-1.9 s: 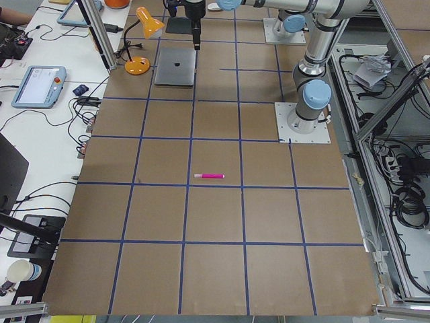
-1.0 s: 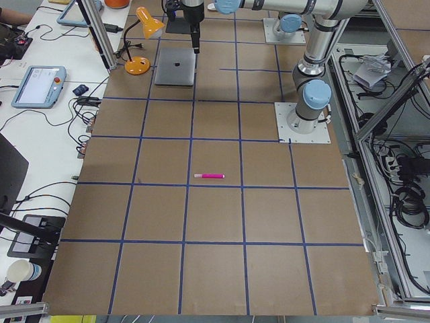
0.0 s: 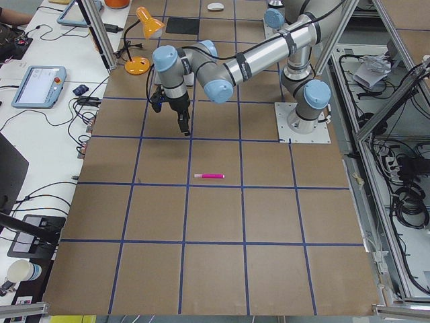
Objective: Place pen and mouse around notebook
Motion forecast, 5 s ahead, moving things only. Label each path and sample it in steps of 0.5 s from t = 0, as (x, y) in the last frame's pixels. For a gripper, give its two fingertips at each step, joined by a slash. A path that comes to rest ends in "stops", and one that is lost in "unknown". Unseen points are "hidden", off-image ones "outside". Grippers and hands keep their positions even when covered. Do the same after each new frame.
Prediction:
pink pen: (209, 176) (209, 176) (209, 176) (209, 176) (209, 176) (209, 175) (208, 160) (207, 144) (208, 118) (211, 95) (214, 78)
white computer mouse: (215, 7) (215, 7) (215, 7) (215, 7) (206, 6) (198, 7) (191, 14) (185, 20) stops
right gripper: (187, 135)/(183, 131) (193, 159)/(190, 153) (198, 180)/(198, 174) (203, 182)/(203, 174) (206, 181)/(206, 175) (209, 179)/(209, 174) (210, 163)/(208, 159) (210, 148)/(208, 144) (212, 120)/(209, 117) (215, 95)/(211, 93) (218, 77)/(214, 76)
left gripper: outside outside (215, 10)/(215, 5) (215, 10)/(215, 5) (205, 10)/(206, 4) (196, 10)/(196, 5) (189, 16)/(190, 11) (182, 23)/(183, 18) (180, 19)/(180, 15) outside outside

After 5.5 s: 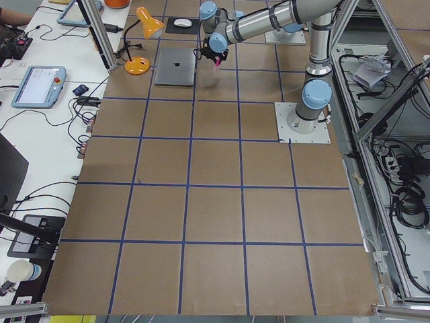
pink pen: (218, 63) (215, 65) (213, 67) stops
right gripper: (221, 61)/(217, 61) (218, 64)/(213, 63) (216, 66)/(211, 65) (214, 68)/(209, 66) (209, 66)/(207, 63) (204, 65)/(205, 59) (202, 61)/(204, 56) (202, 58)/(202, 53) stops

